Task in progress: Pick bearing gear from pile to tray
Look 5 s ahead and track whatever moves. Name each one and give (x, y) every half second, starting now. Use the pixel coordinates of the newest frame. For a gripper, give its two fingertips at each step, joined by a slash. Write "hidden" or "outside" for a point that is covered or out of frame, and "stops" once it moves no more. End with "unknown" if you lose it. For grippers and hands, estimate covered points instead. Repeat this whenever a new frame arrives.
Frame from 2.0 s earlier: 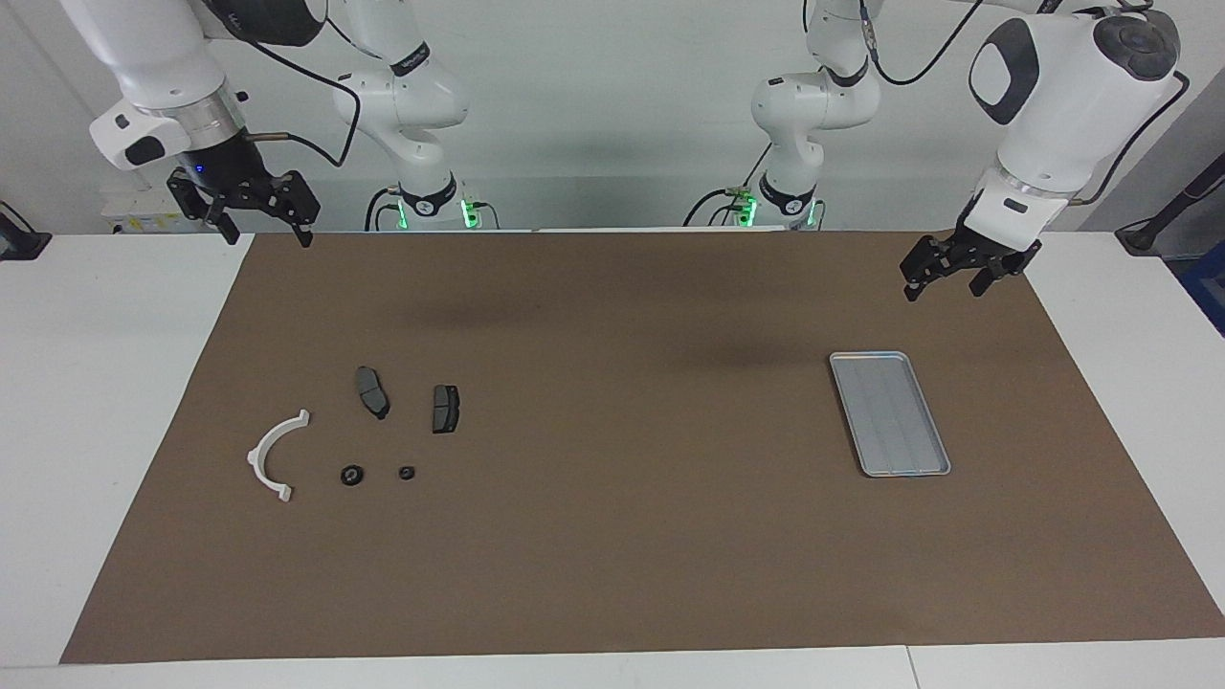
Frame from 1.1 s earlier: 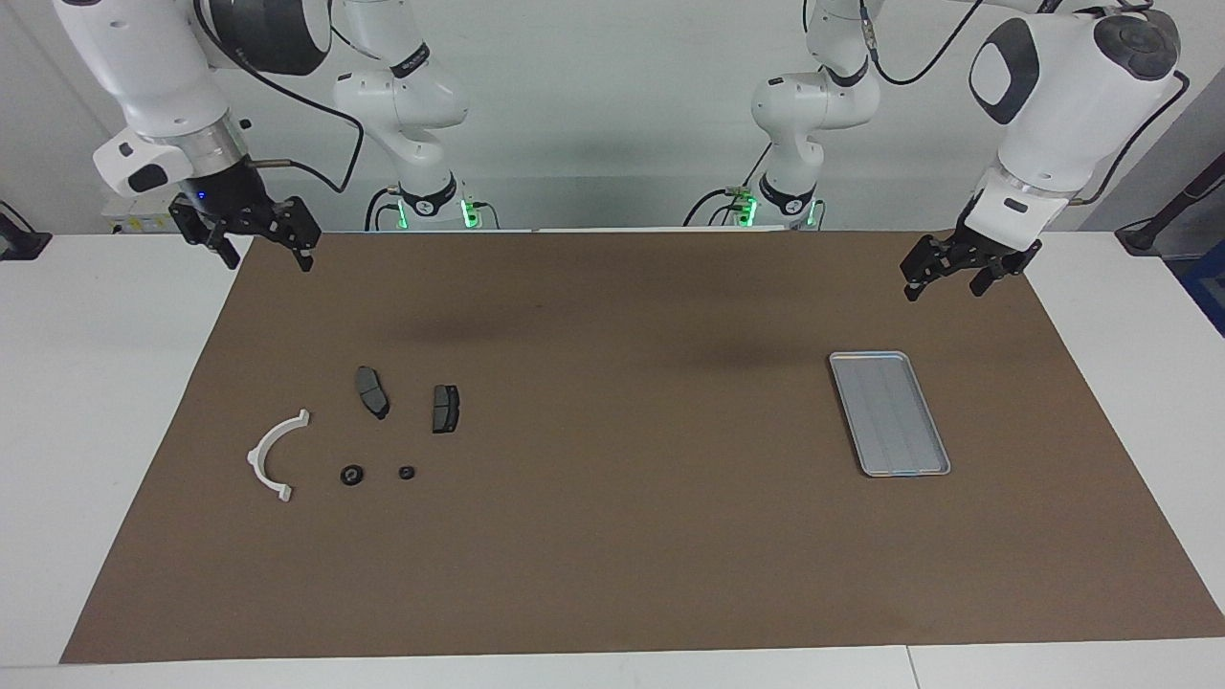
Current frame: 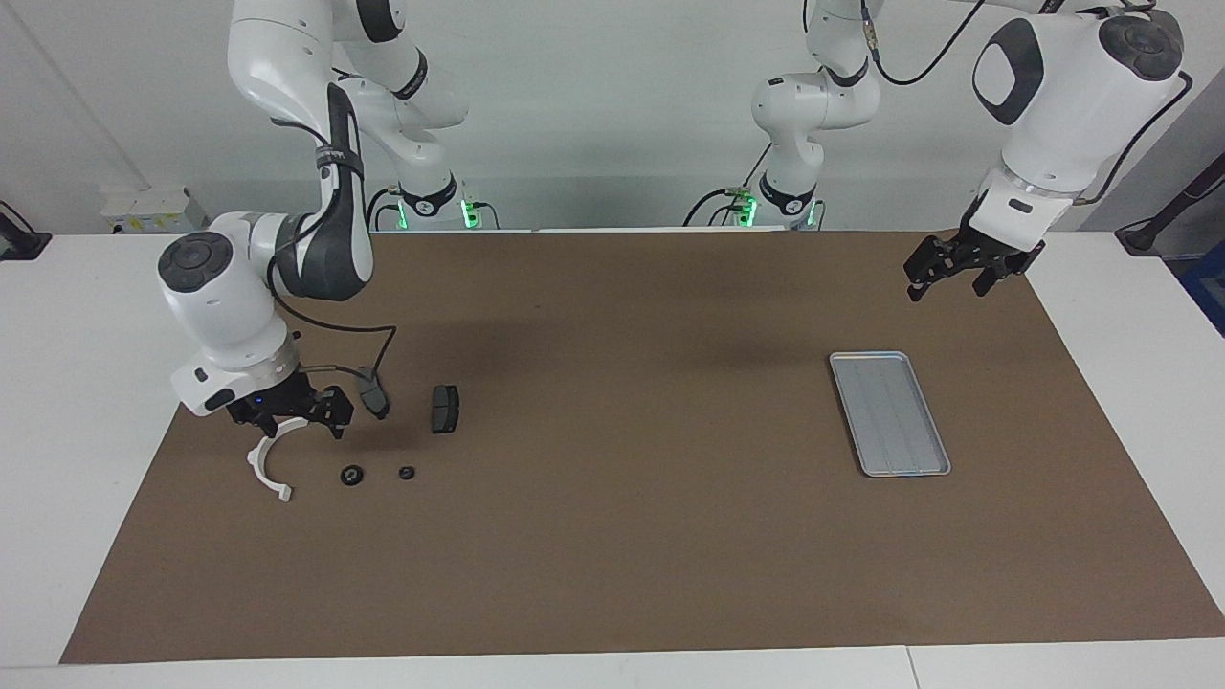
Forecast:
larger black bearing gear: (352, 475) (352, 475) (352, 475) (352, 475) (352, 475) (352, 475) (352, 475) (352, 475) (352, 475) (339, 471) (394, 432)
robot's right gripper: (275, 432)/(336, 433) (288, 461)/(347, 461) (308, 475)/(367, 474) (313, 472)/(370, 469) (319, 463)/(375, 461) (317, 463)/(373, 461) (317, 466)/(373, 463) (320, 470)/(371, 468) (337, 472)/(358, 471) (331, 471)/(352, 470) (380, 426)/(403, 427)

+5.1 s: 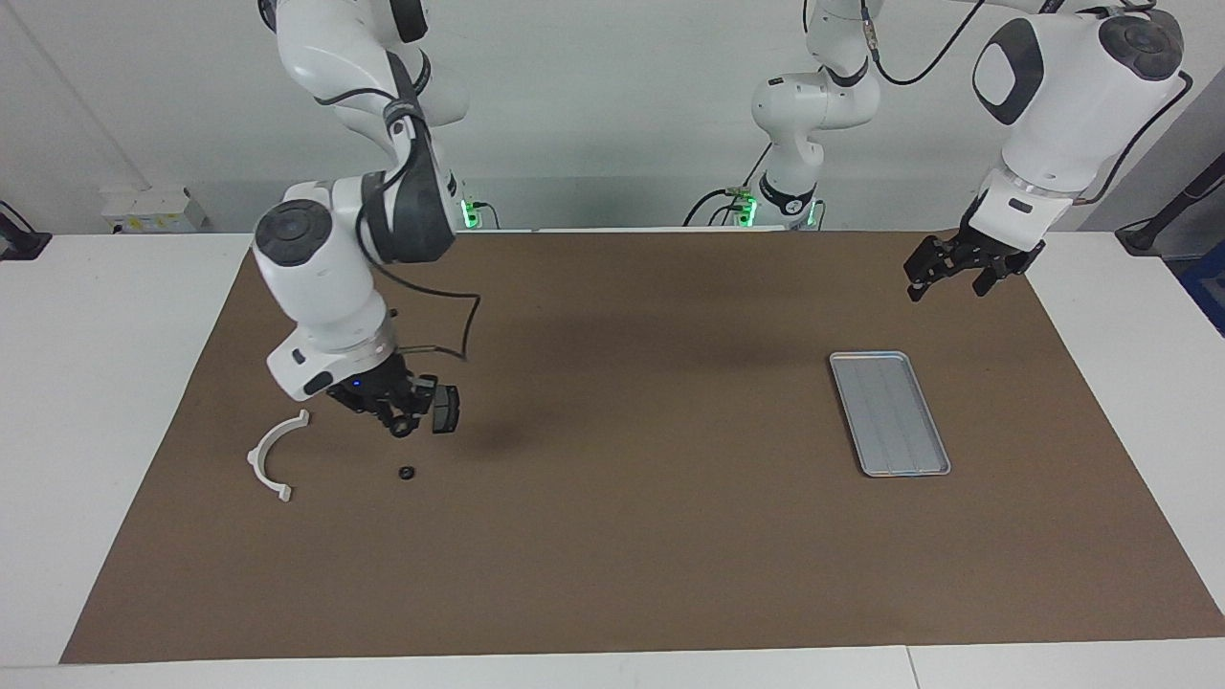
larger black bearing gear: (402, 427) (559, 360) (602, 358) (605, 366) (614, 374) (616, 380) stops
robot's left gripper: (918, 295)/(978, 290) (918, 295)/(978, 290) (918, 295)/(978, 290) (918, 295)/(978, 290) (918, 295)/(978, 290) (918, 295)/(978, 290) (918, 295)/(978, 290) (917, 295)/(977, 290) (896, 293)/(955, 289) (827, 308)/(883, 298) (709, 358)/(761, 345)
robot's right gripper: (399, 418)/(421, 419) (558, 350)/(578, 355) (595, 355)/(614, 360) (597, 364)/(615, 368) (608, 375)/(625, 380) (607, 383)/(624, 388) (607, 385)/(624, 390) (582, 381)/(621, 393) (414, 421)/(466, 422) (357, 447)/(412, 441) (365, 460)/(419, 453)

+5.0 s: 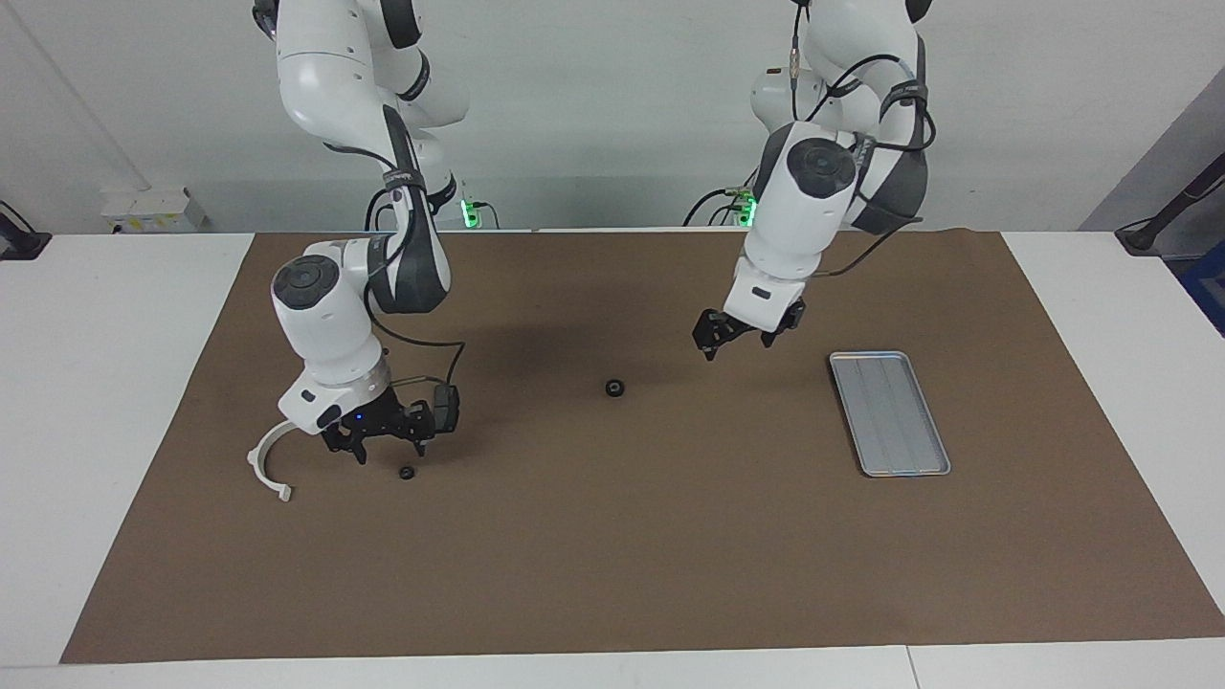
larger black bearing gear: (614, 387) (614, 387) hidden (614, 387) (614, 387) (614, 387) (614, 387) (614, 387) (613, 387) (641, 390) (758, 387)
smaller black bearing gear: (406, 473) (406, 473) (406, 473) (406, 473) (405, 473) (396, 473) (377, 469) (375, 469) (375, 469) (377, 466) (455, 435)
robot's left gripper: (711, 357)/(763, 344) (615, 407)/(663, 388) (602, 404)/(648, 385) (593, 402)/(636, 382) (593, 406)/(635, 386) (592, 402)/(631, 384) (590, 400)/(629, 382) (591, 400)/(630, 382) (603, 394)/(619, 387) (627, 398)/(643, 390) (748, 397)/(765, 389)
robot's right gripper: (364, 459)/(418, 453) (378, 471)/(424, 465) (380, 470)/(426, 464) (383, 472)/(425, 466) (393, 472)/(417, 469) (388, 472)/(402, 470) (368, 469)/(382, 468) (367, 469)/(382, 468) (367, 469)/(382, 468) (369, 468)/(384, 466) (434, 438)/(449, 438)

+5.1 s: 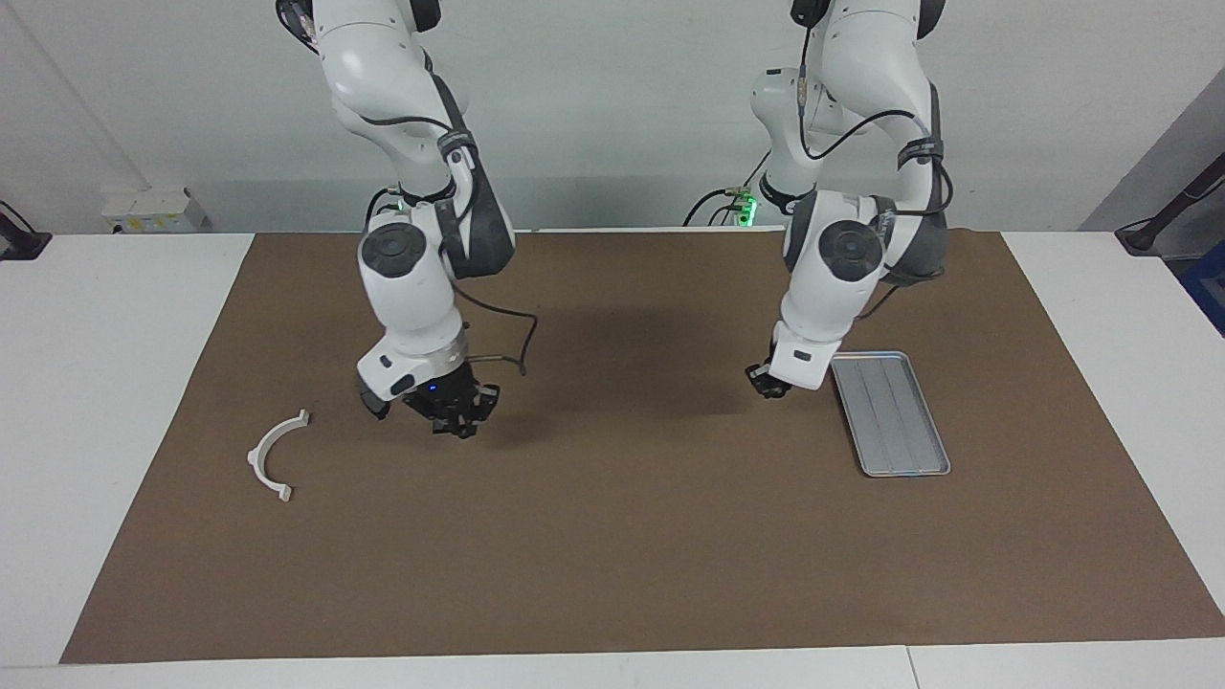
larger black bearing gear: (773, 387) (851, 383) (857, 383) stops
smaller black bearing gear: (465, 431) (571, 381) (617, 383) stops
robot's left gripper: (764, 394)/(782, 387) (844, 389)/(862, 385) (847, 391)/(864, 387) (862, 382)/(879, 378) (860, 383)/(877, 379) (856, 383)/(873, 379) (852, 385)/(884, 378) (843, 392)/(875, 384) (757, 392)/(790, 380) (643, 396)/(677, 380) (600, 391)/(638, 376)
robot's right gripper: (453, 432)/(468, 432) (572, 379)/(585, 381) (613, 384)/(625, 387) (611, 387)/(625, 390) (591, 384)/(638, 396) (443, 426)/(504, 429) (261, 398)/(335, 387) (274, 295)/(343, 290) (254, 264)/(327, 260) (238, 250)/(314, 247) (254, 238)/(326, 234)

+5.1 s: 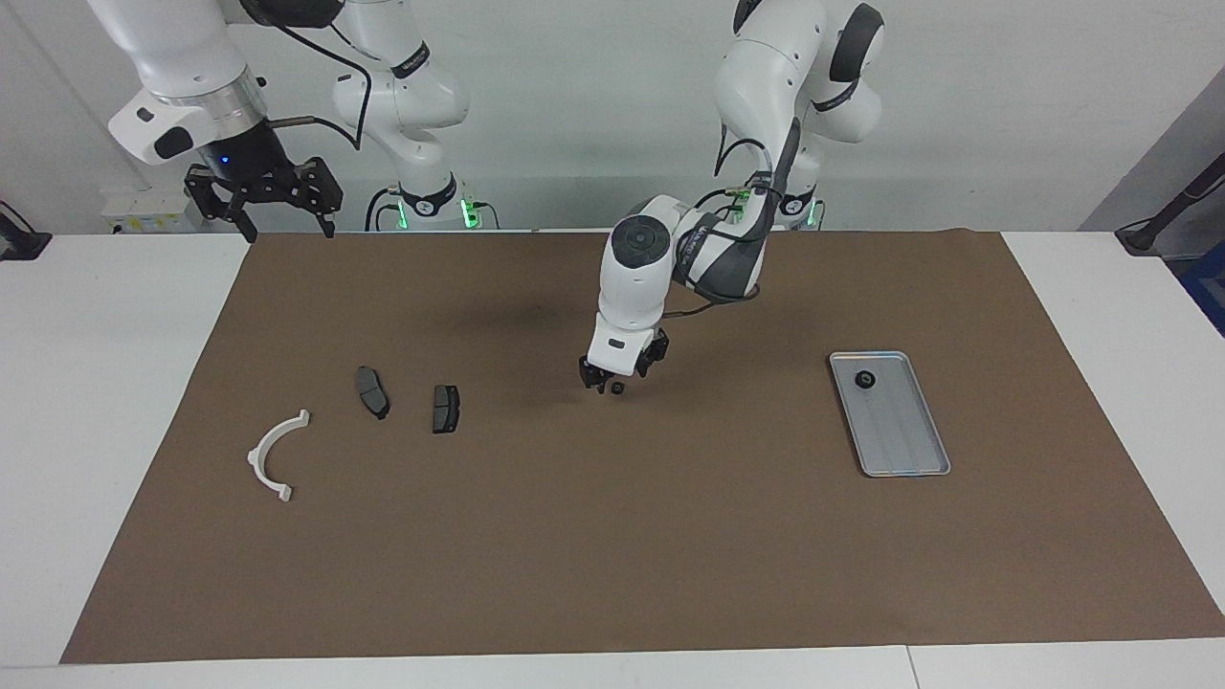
smaller black bearing gear: (616, 387) (616, 387) (616, 387) (616, 387) (623, 389) (634, 394) (715, 406) (823, 424) (878, 433) (888, 438) (888, 434)
robot's left gripper: (600, 390)/(638, 375) (599, 388)/(632, 375) (598, 394)/(631, 381) (600, 395)/(629, 383) (605, 395)/(626, 386) (624, 398)/(635, 393) (717, 414)/(729, 408) (825, 431)/(837, 428) (879, 438)/(891, 436) stops

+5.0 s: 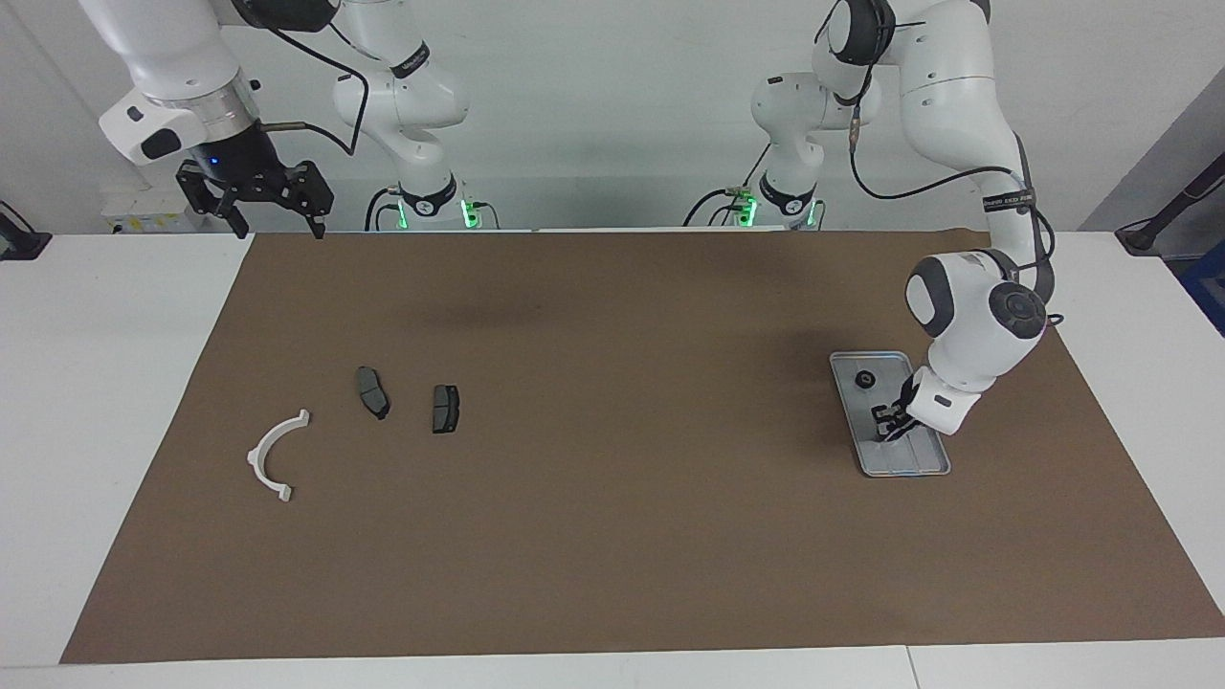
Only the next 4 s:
robot's left gripper: (883, 437)/(898, 434) (883, 436)/(923, 429) (902, 388)/(953, 380) (916, 310)/(970, 303) (917, 281)/(971, 275) (918, 282)/(972, 275) (922, 278)/(978, 272) stops

